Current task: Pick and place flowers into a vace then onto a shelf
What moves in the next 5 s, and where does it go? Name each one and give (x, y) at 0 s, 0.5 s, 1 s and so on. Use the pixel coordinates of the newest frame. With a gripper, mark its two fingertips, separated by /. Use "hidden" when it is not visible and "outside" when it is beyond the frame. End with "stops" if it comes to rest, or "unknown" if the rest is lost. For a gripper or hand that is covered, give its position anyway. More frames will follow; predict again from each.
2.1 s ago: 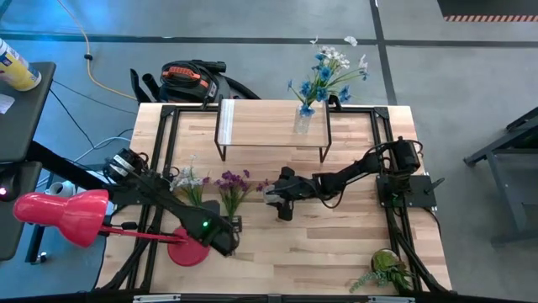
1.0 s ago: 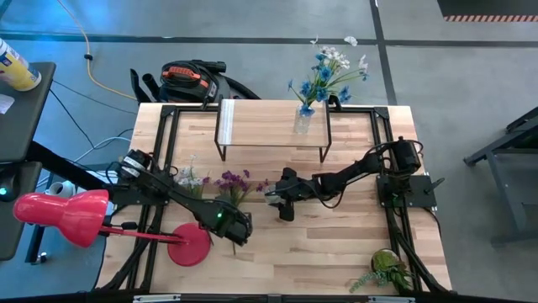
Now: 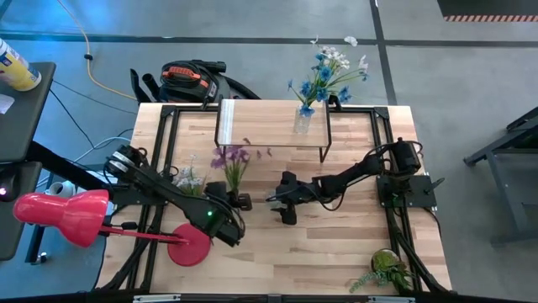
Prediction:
purple flower bunch: (235, 173) (235, 173) (235, 172) (235, 172) (235, 169) (236, 153) (238, 141) (240, 143) (243, 152) (243, 170) (244, 182)
small clear glass vase: (274, 198) (275, 196) (275, 194) (275, 192) (272, 192) (262, 195) (259, 195) stops
robot's left gripper: (236, 189)/(238, 189) (237, 188)/(239, 188) (236, 189)/(239, 189) (236, 189)/(238, 189) (237, 187)/(239, 187) (237, 166)/(239, 166) (237, 148)/(239, 149) (242, 153)/(244, 153) (247, 158)/(250, 159) (251, 171)/(254, 172) (247, 190)/(252, 193)
robot's right gripper: (271, 209)/(271, 193) (262, 204)/(263, 187) (265, 201)/(268, 184) (272, 201)/(276, 185) (267, 199)/(271, 185) (254, 204)/(257, 189) stops

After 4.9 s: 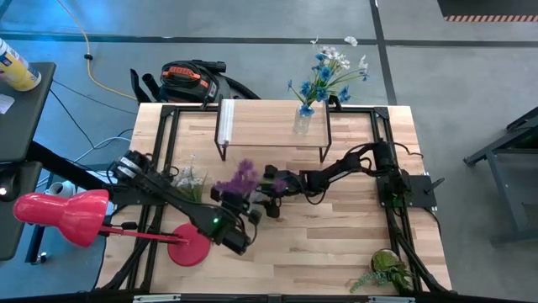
purple flower bunch: (244, 185) (244, 173) (240, 169) (243, 161) (245, 155) (242, 160) stops
small clear glass vase: (257, 193) (257, 192) (258, 189) (259, 184) stops
robot's left gripper: (248, 188)/(252, 190) (226, 205)/(232, 206) (192, 211)/(199, 210) (200, 217)/(207, 216) (198, 212)/(204, 211) (207, 213)/(212, 212) (199, 215)/(205, 215) (202, 214)/(208, 213) (197, 218)/(205, 216) (197, 217)/(212, 214) (202, 210)/(208, 209)
robot's right gripper: (254, 201)/(254, 186) (255, 201)/(255, 186) (255, 197)/(256, 183) (255, 187)/(258, 174) (256, 187)/(259, 174) (256, 191)/(259, 177) stops

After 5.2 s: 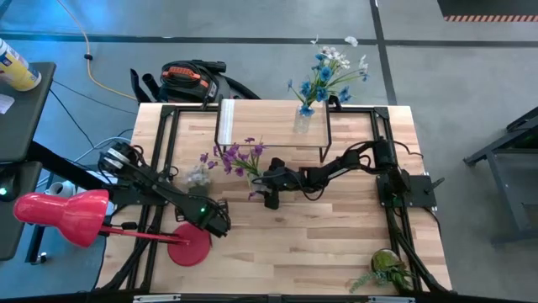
purple flower bunch: (240, 164) (245, 166) (266, 163) (263, 177) stops
pale blue-white flower bunch: (199, 191) (219, 170) (231, 152) (234, 173) (228, 177) (231, 159) (230, 150) (229, 146) (233, 147) (238, 153) (236, 154)
small clear glass vase: (260, 183) (258, 188) (259, 192) stops
robot's left gripper: (203, 206)/(206, 206) (224, 188)/(227, 188) (235, 166)/(237, 167) (236, 188)/(238, 189) (231, 190)/(234, 191) (239, 165)/(241, 166) (242, 159)/(244, 160) (242, 155)/(245, 155) (245, 154)/(248, 154) (249, 160)/(252, 161) (247, 160)/(249, 161)
robot's right gripper: (257, 192)/(259, 178) (256, 197)/(259, 183) (256, 202)/(259, 188) stops

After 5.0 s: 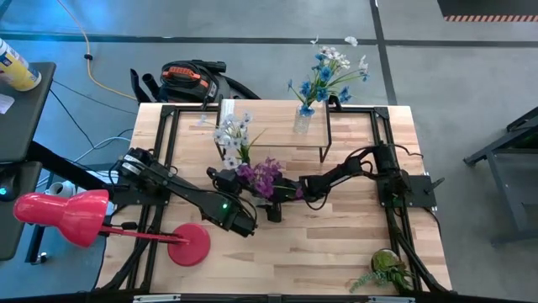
purple flower bunch: (264, 179) (260, 180) (260, 173) stops
pale blue-white flower bunch: (236, 154) (235, 156) (242, 163) (240, 170) stops
small clear glass vase: (261, 195) (261, 192) (261, 186) stops
robot's left gripper: (247, 160)/(249, 161) (244, 164)/(246, 165) (249, 170)/(252, 171) (249, 175)/(253, 177) (242, 178)/(255, 185) (230, 184)/(244, 189) (226, 189)/(239, 192) (228, 191)/(241, 193) (230, 193)/(243, 197) (233, 201)/(246, 205) (229, 196)/(243, 202)
robot's right gripper: (258, 204)/(259, 190) (258, 202)/(259, 188) (257, 194)/(259, 180) (258, 194)/(260, 179) (258, 191)/(260, 177) (258, 190)/(260, 176) (258, 198)/(259, 183) (257, 199)/(260, 183) (268, 202)/(271, 186) (282, 218)/(282, 201) (317, 200)/(321, 183)

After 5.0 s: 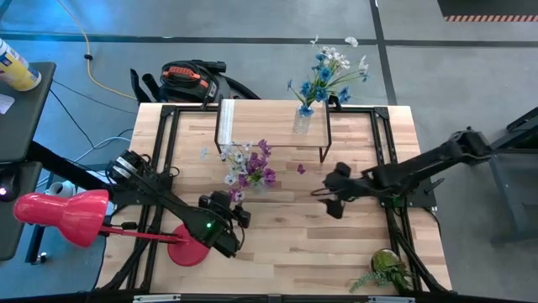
robot's left gripper: (229, 196)/(243, 202) (237, 204)/(250, 208) (248, 220)/(260, 229) (250, 226)/(262, 235) (254, 216)/(264, 228) (236, 187)/(250, 191) (232, 194)/(246, 197) (236, 191)/(250, 192) (234, 194)/(252, 199) (241, 192)/(259, 198) (244, 193)/(261, 200)
robot's right gripper: (317, 200)/(321, 183) (323, 195)/(329, 179) (325, 193)/(330, 176) (325, 193)/(330, 177) (325, 193)/(330, 176) (326, 200)/(329, 184) stops

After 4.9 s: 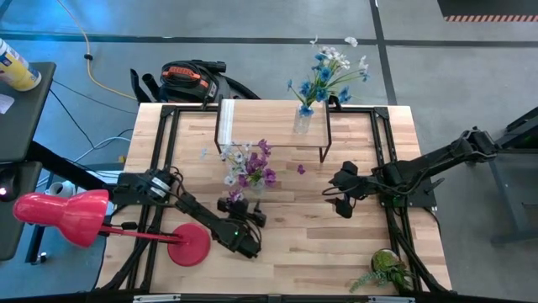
purple flower bunch: (258, 172) (259, 171) (260, 170) (260, 169) (259, 168) (257, 167) (249, 156) (245, 100) (246, 88) (243, 86) (241, 85)
pale blue-white flower bunch: (238, 170) (239, 171) (241, 172) (242, 173) (243, 173) (240, 172) (230, 162) (224, 104) (229, 96) stops
small clear glass vase: (258, 184) (258, 185) (258, 185) (258, 185) (256, 184) (255, 184) (249, 172) (241, 126) (240, 115) stops
robot's left gripper: (243, 193)/(260, 200) (245, 193)/(262, 198) (251, 186)/(268, 192) (251, 175)/(268, 181) (251, 176)/(266, 180) (251, 179)/(266, 184) (245, 161)/(262, 167) (232, 120)/(250, 125) (236, 110)/(254, 113) stops

